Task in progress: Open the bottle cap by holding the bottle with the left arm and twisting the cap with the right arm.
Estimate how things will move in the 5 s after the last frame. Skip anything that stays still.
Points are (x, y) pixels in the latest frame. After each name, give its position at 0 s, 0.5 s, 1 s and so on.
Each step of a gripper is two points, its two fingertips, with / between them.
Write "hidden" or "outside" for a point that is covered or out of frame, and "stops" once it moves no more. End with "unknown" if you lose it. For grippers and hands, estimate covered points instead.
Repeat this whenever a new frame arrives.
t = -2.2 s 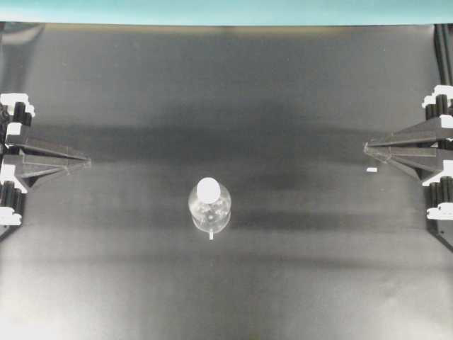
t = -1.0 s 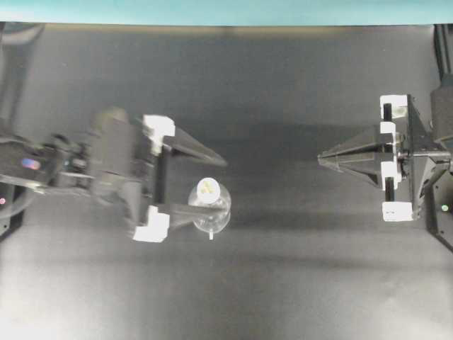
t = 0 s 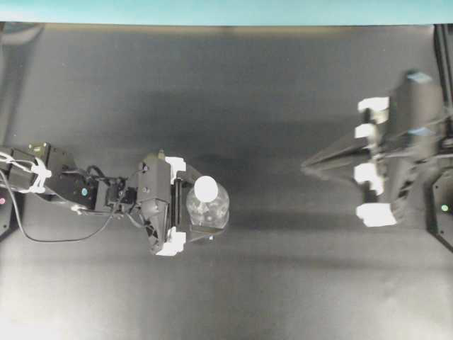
white bottle cap: (206, 188) (206, 188) (205, 191) (204, 192) (204, 193) (206, 194) (209, 196) (207, 198) (206, 198) stops
robot's left gripper: (229, 191)/(228, 235) (228, 197)/(226, 234) (226, 201)/(224, 238) (226, 201)/(223, 238) (224, 201)/(222, 237) (224, 199)/(222, 235) (224, 198)/(222, 235) (224, 201)/(222, 238) stops
robot's right gripper: (311, 171)/(312, 164) (274, 192)/(276, 182) (213, 203)/(243, 165) (196, 203)/(228, 169) (195, 209)/(221, 179) (199, 207)/(213, 184) (209, 209)/(205, 182) (211, 204)/(202, 178) (211, 213)/(202, 166) (189, 226)/(212, 176) (191, 217)/(228, 180)

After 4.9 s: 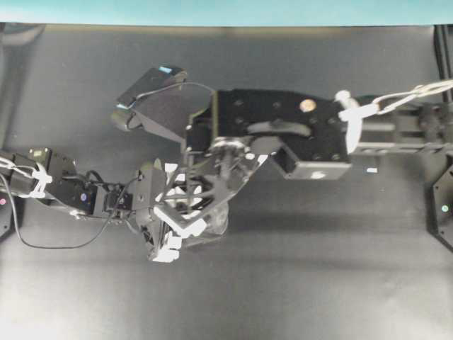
robot's right gripper: (193, 217)/(229, 179) (194, 215)/(225, 185) (201, 211)/(216, 190) (206, 213)/(203, 186) (216, 210)/(206, 185) (222, 209)/(213, 184) (230, 218)/(220, 171) (207, 208)/(228, 162) (190, 206)/(228, 173) (194, 211)/(230, 180) (199, 208)/(220, 189)

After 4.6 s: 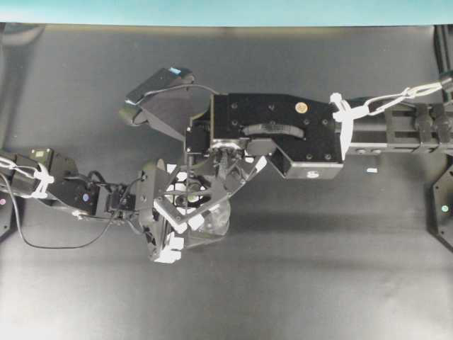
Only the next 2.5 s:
white bottle cap: (204, 198) (207, 199) (209, 200) (212, 201) stops
robot's right gripper: (195, 212)/(230, 182) (200, 208)/(221, 190) (205, 211)/(218, 187) (213, 214)/(210, 186) (217, 213)/(205, 187) (216, 212)/(205, 187)

